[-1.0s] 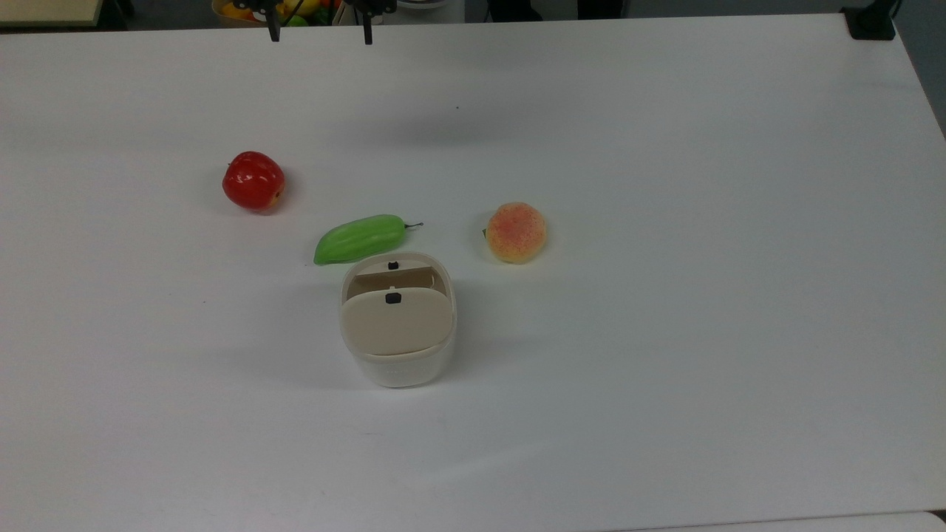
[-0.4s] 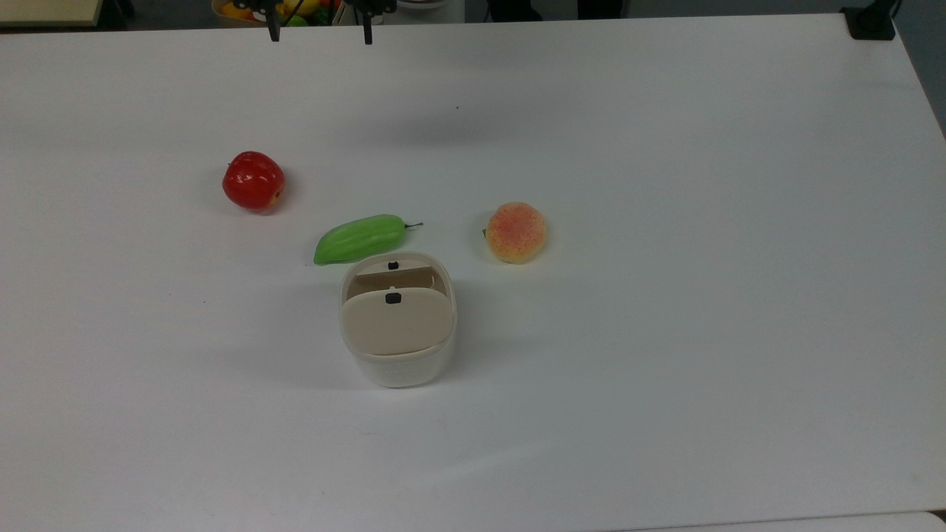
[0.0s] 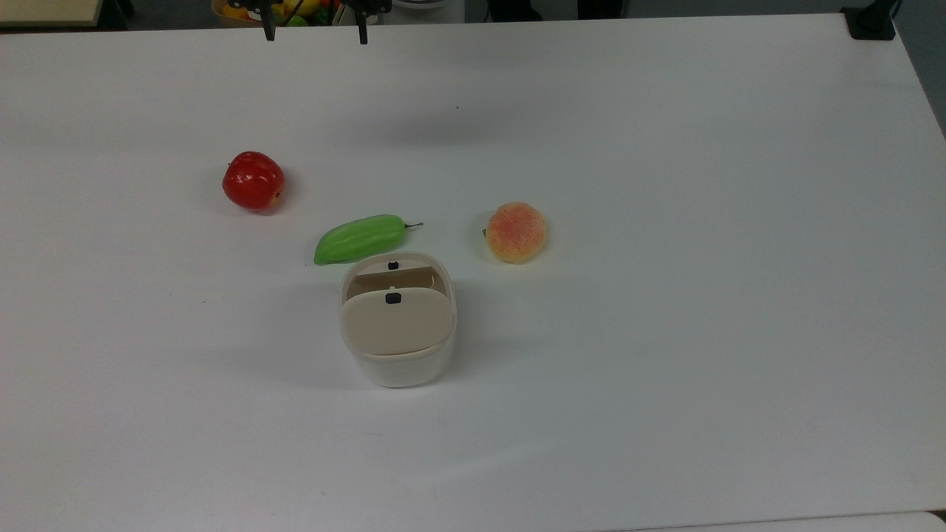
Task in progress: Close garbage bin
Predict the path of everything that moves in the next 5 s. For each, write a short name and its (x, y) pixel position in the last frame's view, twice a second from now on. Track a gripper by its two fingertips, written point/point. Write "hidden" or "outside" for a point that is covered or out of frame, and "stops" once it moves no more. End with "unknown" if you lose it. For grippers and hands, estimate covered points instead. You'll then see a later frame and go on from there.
black robot gripper: (272, 40)/(364, 43) (273, 41)/(361, 44) (309, 49)/(327, 49) (316, 53)/(323, 53) (324, 108)/(331, 108) (323, 199)/(332, 199) (391, 252)/(400, 252) (389, 290)/(398, 290) (379, 310)/(388, 310) (380, 311)/(388, 311) (383, 298)/(391, 298)

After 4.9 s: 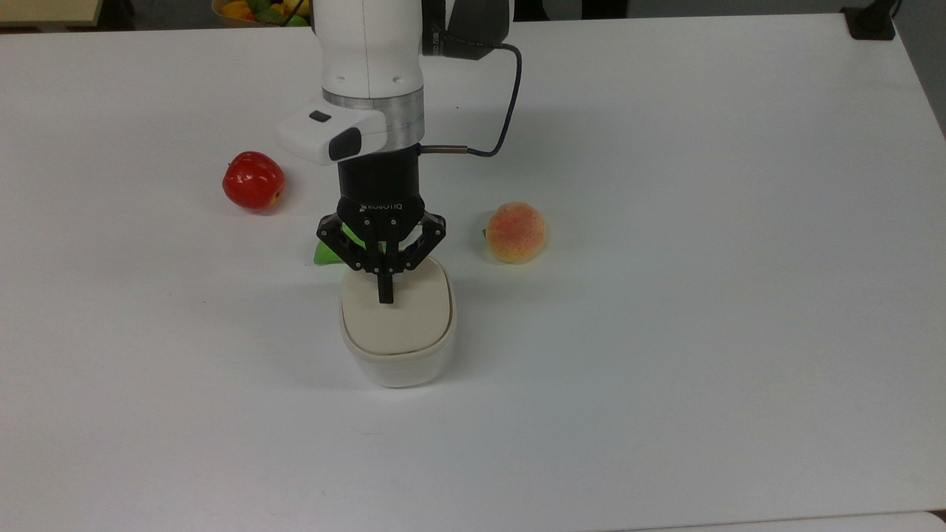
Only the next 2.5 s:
black robot gripper: (383, 303)/(390, 303) (384, 284)/(392, 284) (384, 282)/(392, 282) (383, 282)/(391, 282) (377, 257)/(384, 257) (370, 171)/(378, 171)

